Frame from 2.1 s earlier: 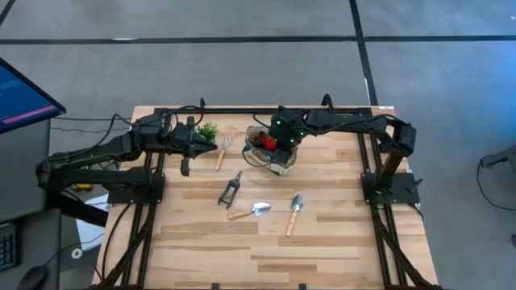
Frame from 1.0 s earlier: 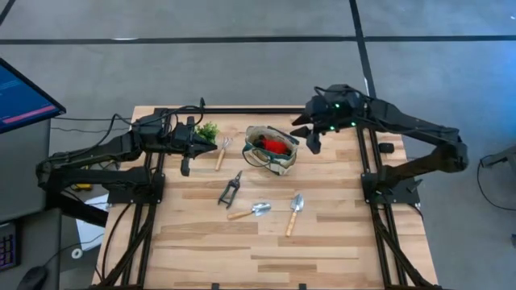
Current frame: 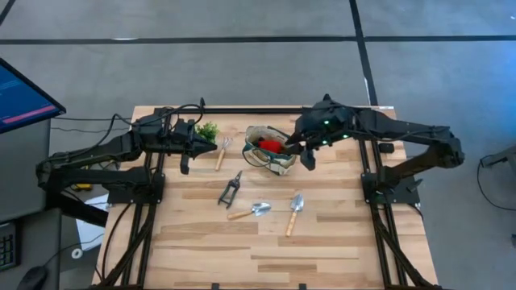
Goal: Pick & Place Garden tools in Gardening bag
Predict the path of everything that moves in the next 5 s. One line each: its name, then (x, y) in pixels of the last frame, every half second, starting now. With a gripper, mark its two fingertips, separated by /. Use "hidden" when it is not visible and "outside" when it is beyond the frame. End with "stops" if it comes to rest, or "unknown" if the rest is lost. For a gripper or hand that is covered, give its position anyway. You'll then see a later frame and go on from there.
robot's left gripper: (218, 146)/(217, 147) (218, 147)/(218, 147) (219, 147)/(219, 147) (220, 151)/(220, 151) (219, 162)/(219, 162) (218, 173)/(218, 173) (219, 173)/(219, 174) (224, 182)/(224, 182) (226, 189)/(226, 190) stops
robot's right gripper: (284, 152)/(285, 144) (277, 167)/(278, 161) (279, 167)/(279, 161) (279, 168)/(279, 163) (273, 175)/(273, 171) (280, 186)/(280, 181) (299, 201)/(298, 196) (301, 214)/(300, 210) (300, 222)/(299, 219) (295, 222)/(292, 219) (294, 218)/(290, 213)

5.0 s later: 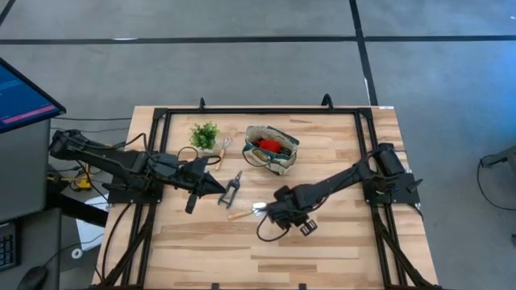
narrow trowel with wooden handle: hidden hidden (295, 215) (296, 216) (295, 211) hidden hidden hidden hidden hidden (281, 171)
robot's left gripper: (226, 190)/(226, 191) (226, 190)/(226, 191) (226, 190)/(226, 190) (226, 190)/(226, 190) (226, 190)/(226, 190) (226, 190)/(226, 190) (226, 190)/(226, 190) (226, 190)/(226, 190) (226, 190)/(226, 190) (234, 178)/(235, 179) (251, 173)/(252, 175)
robot's right gripper: (294, 218)/(290, 213) (297, 221)/(290, 213) (295, 220)/(291, 214) (292, 217)/(291, 214) (292, 214)/(291, 211) (288, 201)/(287, 198) (286, 186)/(285, 183) (292, 166)/(290, 163) (293, 157)/(292, 154) (290, 167)/(289, 164) (283, 169)/(282, 167)

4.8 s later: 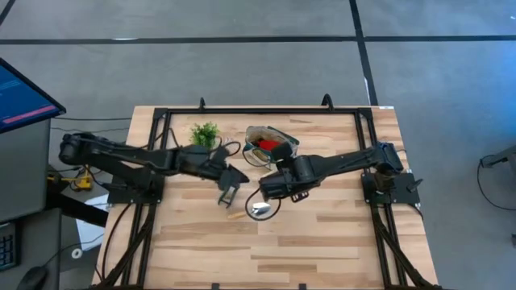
robot's left gripper: (248, 178)/(249, 180) (253, 172)/(254, 173) (265, 179)/(267, 180) (270, 178)/(272, 180) stops
robot's right gripper: (284, 168)/(283, 165) (281, 171)/(279, 168) (280, 170)/(279, 167) (279, 170)/(278, 168) (279, 170)/(278, 168) (279, 170)/(278, 168) (279, 170)/(277, 167) (278, 170)/(276, 168) (278, 171)/(277, 168) (279, 174)/(275, 166) (279, 162)/(277, 153)

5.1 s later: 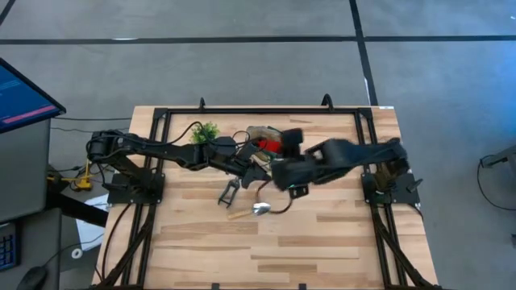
narrow trowel with wooden handle: (284, 168) (285, 168) (280, 162) (277, 158) stops
robot's left gripper: (271, 177)/(271, 178) (271, 177)/(271, 179) (264, 168)/(264, 171) stops
robot's right gripper: (281, 163)/(280, 154) (313, 152)/(313, 148) (301, 164)/(302, 161) (289, 168)/(290, 165) (287, 167)/(287, 164) (297, 157)/(297, 151) (290, 159)/(289, 148) (291, 155)/(291, 148) (292, 152)/(291, 147) (286, 149)/(286, 146) (286, 146)/(286, 146)

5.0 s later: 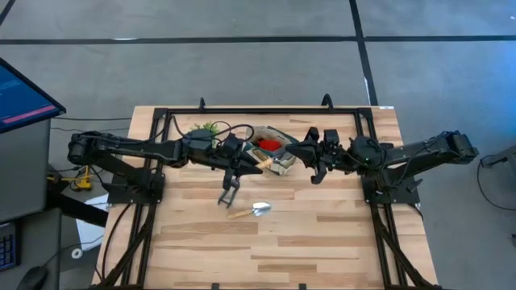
narrow trowel with wooden handle: (277, 158) (278, 157) (282, 160) (286, 166) (289, 165) (292, 163) (293, 159) (293, 157) (291, 159) (287, 162) (283, 164)
robot's left gripper: (263, 168)/(263, 170) (264, 165)/(263, 169) (260, 158)/(260, 162) (257, 155)/(256, 160) (257, 155)/(256, 162) stops
robot's right gripper: (286, 146)/(286, 146) (287, 147)/(287, 147) (294, 148)/(294, 148) (293, 158)/(293, 158) (294, 158)/(294, 158) (303, 149)/(303, 149) (301, 147)/(301, 147) (296, 145)/(296, 145) (295, 147)/(295, 147) (288, 152)/(288, 152) (281, 157)/(281, 157)

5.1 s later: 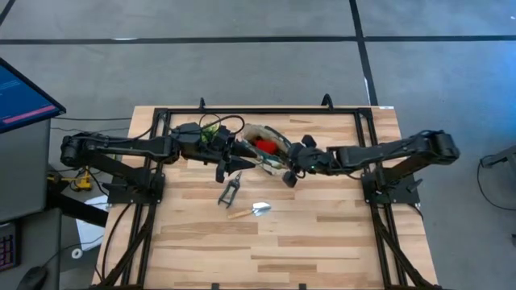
robot's left gripper: (257, 156)/(256, 165) (257, 157)/(256, 165) (257, 157)/(256, 165) (257, 157)/(256, 165) (257, 157)/(256, 165) (256, 160)/(255, 168) (253, 161)/(253, 170) (253, 138)/(254, 141) (255, 142)/(255, 142) (253, 146)/(253, 146) (256, 157)/(256, 157)
robot's right gripper: (281, 157)/(281, 157) (278, 168)/(278, 168) (277, 168)/(277, 168) (277, 168)/(277, 165) (270, 165)/(271, 155) (286, 162)/(288, 157) (295, 173)/(295, 172) (278, 188)/(278, 188) (265, 190)/(265, 190) (262, 177)/(262, 177) (277, 179)/(277, 179)

